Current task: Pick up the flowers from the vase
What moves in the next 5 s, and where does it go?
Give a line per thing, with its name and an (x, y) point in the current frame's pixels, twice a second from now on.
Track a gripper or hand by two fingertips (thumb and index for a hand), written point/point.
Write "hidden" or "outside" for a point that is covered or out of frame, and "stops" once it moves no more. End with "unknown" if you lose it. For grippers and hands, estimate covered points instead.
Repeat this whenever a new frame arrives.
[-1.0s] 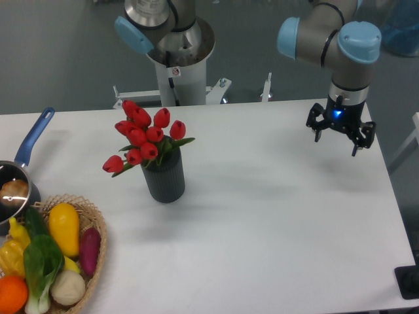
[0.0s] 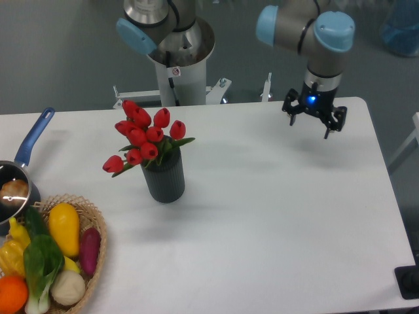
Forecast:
red tulip bouquet: (147, 140) (147, 140) (147, 140) (147, 140) (147, 140) (146, 141) (148, 148) (149, 151) (144, 133) (155, 115) (196, 92)
gripper: (323, 135)/(292, 123) (304, 122)/(272, 111) (274, 120)/(241, 106) (222, 125)/(191, 105) (187, 145)/(159, 119) (183, 163)/(156, 136) (164, 157)/(157, 150) (161, 149)/(161, 149) (154, 132)/(154, 132) (157, 114)/(157, 114) (182, 97)/(182, 97)

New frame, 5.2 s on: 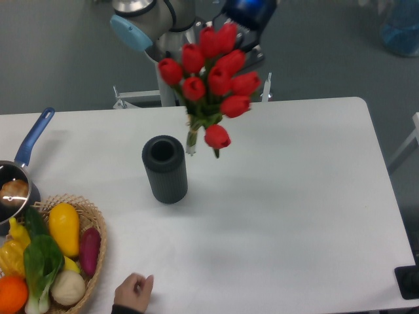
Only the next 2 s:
red tulip bouquet: (209, 85) (271, 89) (321, 109) (347, 144) (353, 167)
dark ribbed vase: (166, 169) (166, 169) (166, 169) (162, 178) (147, 207)
human hand: (151, 277)/(141, 278) (170, 238)/(146, 226) (181, 204)/(144, 182) (179, 203)/(143, 187) (168, 231)/(130, 218)
gripper: (206, 90)/(206, 90) (255, 69)/(255, 69) (304, 110)/(304, 110) (333, 136)/(333, 136) (344, 150)/(344, 150)

